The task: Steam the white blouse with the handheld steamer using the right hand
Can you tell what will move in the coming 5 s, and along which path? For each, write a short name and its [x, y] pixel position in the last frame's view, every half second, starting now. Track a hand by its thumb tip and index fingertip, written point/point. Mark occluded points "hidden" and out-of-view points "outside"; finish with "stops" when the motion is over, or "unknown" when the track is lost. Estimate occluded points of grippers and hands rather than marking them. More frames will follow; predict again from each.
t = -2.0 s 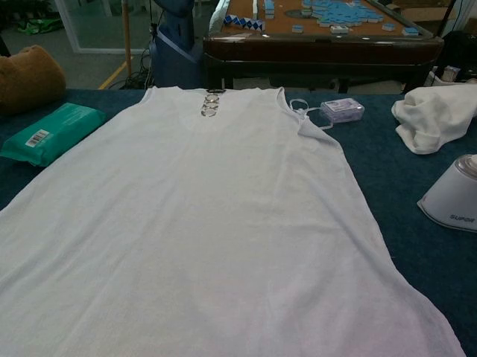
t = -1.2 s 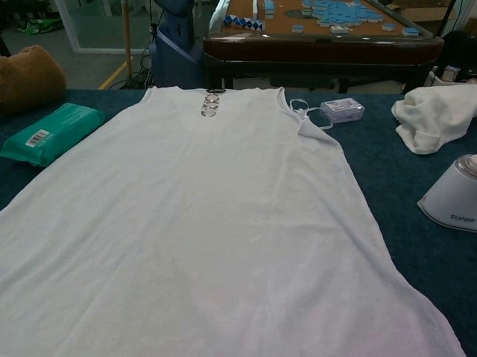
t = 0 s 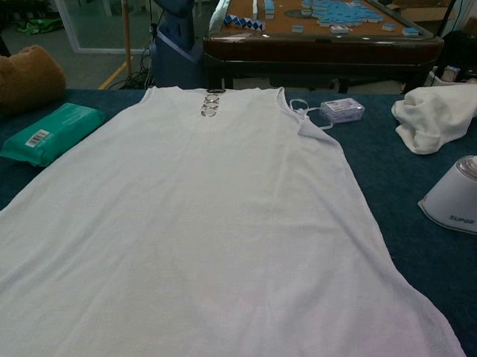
white handheld steamer: [472, 198] [475, 195] [470, 189] [464, 179] [437, 163] [380, 158] [318, 164] [274, 171] [258, 180] [253, 193] [238, 206]
left robot hand: outside outside outside outside outside outside [0, 238]/[40, 184] [21, 267]/[76, 210] [52, 298]/[106, 239] [63, 306]/[112, 249] [62, 312]/[114, 255]
right robot hand: outside outside outside outside [462, 176]/[465, 139] [399, 167]/[394, 132] [337, 168]/[329, 133] [292, 170]/[282, 137] [274, 177]/[264, 146] [270, 188]/[258, 157] [256, 202]/[243, 172]

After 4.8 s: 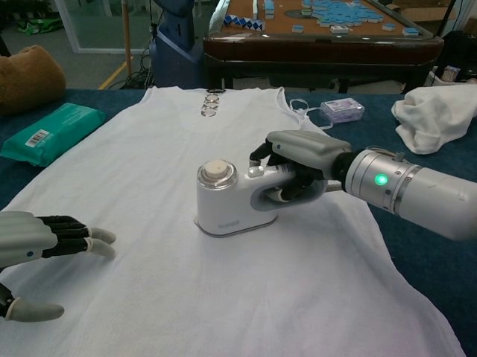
white handheld steamer: [250, 196] [220, 220] [217, 219] [220, 219] [241, 241] [283, 239] [302, 223] [286, 224] [288, 253] [318, 252] [375, 180]
left robot hand: [63, 311]/[114, 254] [61, 315]/[113, 255] [59, 317]/[113, 255] [57, 319]/[112, 255] [56, 322]/[112, 257] [56, 325]/[113, 259] [56, 326]/[113, 260] [55, 325]/[112, 259] [54, 327]/[112, 259] [53, 328]/[113, 256] [47, 297]/[106, 224]
right robot hand: [267, 194]/[255, 164] [240, 215]/[226, 184] [236, 214]/[222, 184] [240, 215]/[225, 184] [265, 235]/[246, 204] [307, 234]/[285, 202] [324, 220]/[304, 189] [306, 220]/[288, 188] [313, 247]/[290, 214] [347, 247]/[321, 210] [402, 187]/[385, 143]

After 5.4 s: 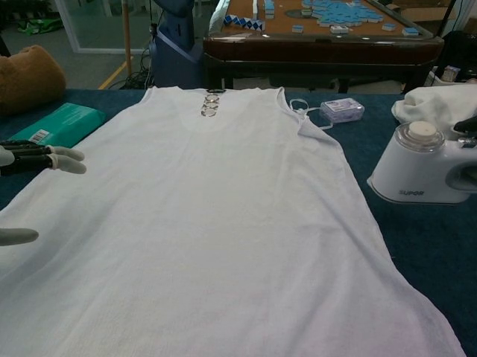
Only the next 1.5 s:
white handheld steamer: [434, 166] [450, 191] [455, 195] [456, 199]
left robot hand: [37, 235]/[85, 170] [10, 203]/[51, 140] [0, 187]/[25, 121] [0, 177]/[7, 110]
right robot hand: [461, 177]/[456, 134] [476, 198]/[470, 154] [476, 202]/[462, 150] outside

